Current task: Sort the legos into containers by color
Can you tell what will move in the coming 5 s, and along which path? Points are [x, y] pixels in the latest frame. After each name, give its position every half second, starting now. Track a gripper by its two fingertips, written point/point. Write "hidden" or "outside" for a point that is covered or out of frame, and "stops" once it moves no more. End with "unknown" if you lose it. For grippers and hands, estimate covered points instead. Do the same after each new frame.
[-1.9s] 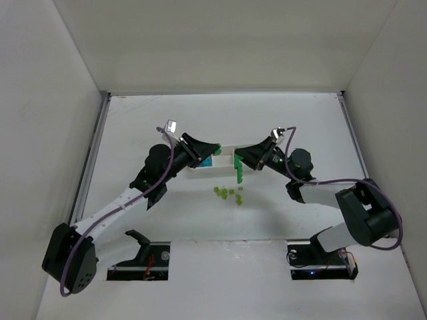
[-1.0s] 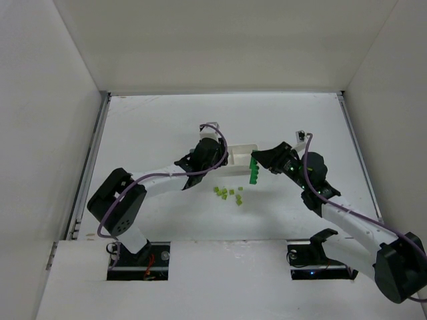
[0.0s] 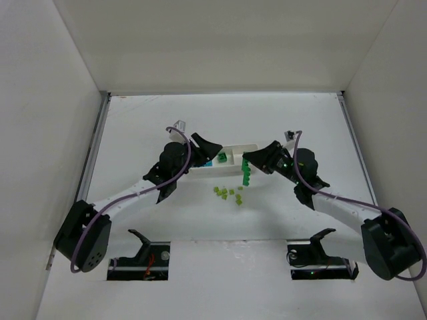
flat green lego plate: [246, 176] [231, 172] [229, 169] [228, 167] [228, 167] [228, 169] [226, 169] [226, 169] [225, 169] [222, 169] [215, 164]
flat green lego plate: [245, 162] [229, 159] [227, 155] [226, 153] [226, 153] [227, 155] [225, 154] [224, 154] [223, 153] [222, 153] [214, 147]
robot's left gripper: [214, 150]/[221, 146] [225, 157]/[228, 151] [226, 157]/[228, 152] [227, 158]/[229, 153] [227, 158]/[229, 155] [228, 159]/[229, 155] [225, 160]/[226, 157] [225, 160]/[226, 156] [226, 160]/[227, 156] [222, 159]/[223, 156] [214, 154]/[214, 150]
robot's right gripper: [243, 155]/[246, 158] [228, 150]/[229, 153] [227, 146]/[226, 150] [226, 144]/[225, 149] [226, 145]/[224, 149] [227, 144]/[226, 152] [230, 145]/[229, 151] [229, 145]/[229, 150] [228, 145]/[227, 150] [229, 145]/[228, 149] [232, 145]/[233, 149]

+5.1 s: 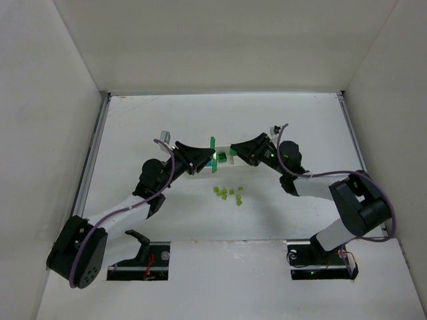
small green brick: [234, 151] [218, 143] [222, 155] [222, 155] [222, 155] [222, 155] [222, 155] [222, 155] [222, 155] hidden hidden
flat green lego plate: [214, 163] [210, 165] [207, 165] [208, 160] [212, 157] [215, 157] [220, 155] [231, 144] [227, 145] [220, 149] [217, 157]
flat green lego plate: [213, 147] [208, 150] [204, 150] [205, 145] [208, 142] [212, 141] [213, 143] [213, 145] [205, 146] [202, 150] [201, 153]
robot's left gripper: [214, 153]/[214, 150] [207, 156]/[209, 153] [204, 157]/[207, 153] [204, 151]/[206, 148] [210, 146]/[210, 142] [214, 149]/[214, 144] [215, 149]/[215, 145] [215, 152]/[215, 148] [206, 152]/[207, 148] [199, 162]/[203, 159] [199, 164]/[204, 161]
robot's right gripper: [231, 146]/[233, 150] [217, 140]/[223, 141] [217, 150]/[227, 151] [226, 152]/[237, 154] [218, 157]/[223, 160] [214, 160]/[217, 163] [213, 159]/[214, 161] [231, 149]/[231, 150] [227, 152]/[231, 153] [220, 152]/[226, 153] [218, 153]/[227, 154]

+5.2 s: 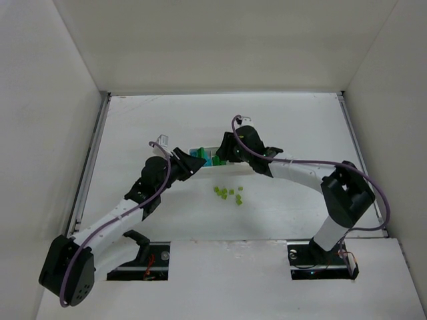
flat green lego plate: [201, 155] [216, 150] [227, 151] [230, 156] stops
robot's left gripper: [200, 162]/[205, 160] [216, 155]/[222, 154] [222, 159]/[229, 158] [221, 161]/[229, 161] [218, 159]/[228, 159] [215, 155]/[219, 155] [205, 179]/[212, 178] [203, 181]/[212, 180] [205, 188]/[214, 188] [207, 185]/[217, 186] [210, 182]/[220, 183]
robot's right gripper: [218, 152]/[227, 153] [252, 151]/[256, 152] [257, 154]/[261, 156] [257, 154]/[262, 155] [254, 156]/[258, 158] [238, 192]/[247, 191] [237, 200]/[246, 199] [238, 201]/[241, 201] [242, 163]/[245, 163] [243, 153]/[247, 153] [245, 147]/[254, 148]

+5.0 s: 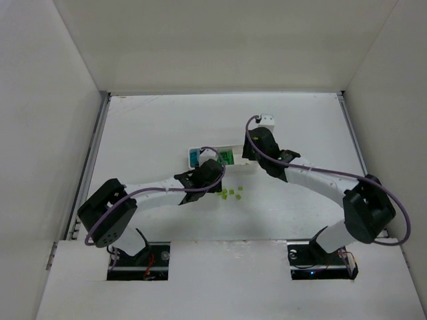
robot's left gripper: [210, 182]/[220, 183] [212, 183]/[220, 184] [212, 186]/[220, 187] [212, 183]/[216, 183] [234, 146]/[237, 147] [241, 151]/[249, 152] [225, 148]/[233, 148] [206, 181]/[214, 182] [205, 186]/[215, 187] [211, 192]/[222, 193] [211, 194]/[221, 195]
robot's right gripper: [245, 147]/[254, 148] [245, 162]/[253, 162] [247, 163]/[255, 163] [251, 165]/[259, 165] [259, 172]/[267, 173] [259, 173]/[267, 174] [242, 183]/[248, 182] [234, 194]/[243, 193] [237, 197]/[240, 196] [245, 165]/[248, 166] [245, 152]/[254, 153]

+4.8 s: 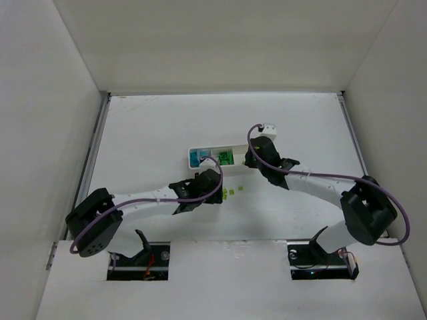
robot's left gripper: [211, 193]/[222, 194] [211, 194]/[221, 195] [218, 191]/[225, 193] [219, 191]/[224, 192] [217, 189]/[226, 190] [215, 195]/[225, 197] [217, 194]/[225, 196] [224, 170]/[232, 171] [242, 154]/[250, 155] [239, 148]/[250, 149] [204, 155]/[215, 155]
robot's right gripper: [247, 155]/[251, 155] [247, 150]/[256, 151] [246, 157]/[255, 158] [245, 160]/[254, 160] [245, 160]/[254, 160] [244, 160]/[254, 160] [244, 160]/[254, 161] [252, 158]/[259, 159] [266, 163]/[273, 165] [255, 174]/[260, 174] [231, 191]/[240, 190]

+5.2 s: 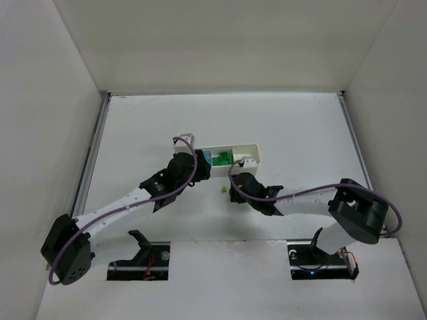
robot's left gripper: [198, 166]/[209, 165] [194, 175]/[205, 175] [205, 188]/[216, 190] [207, 191]/[219, 193] [217, 184]/[227, 185] [217, 185]/[225, 186] [218, 185]/[222, 185] [232, 149]/[236, 150] [242, 156]/[250, 157] [228, 150]/[237, 150] [199, 170]/[208, 169]
robot's right gripper: [230, 191]/[239, 190] [227, 194]/[230, 193] [242, 158]/[244, 158] [239, 161]/[244, 161] [244, 176]/[249, 176] [244, 181]/[250, 181] [243, 185]/[248, 185] [247, 188]/[252, 188] [246, 189]/[253, 189] [242, 193]/[250, 193] [237, 187]/[242, 187]

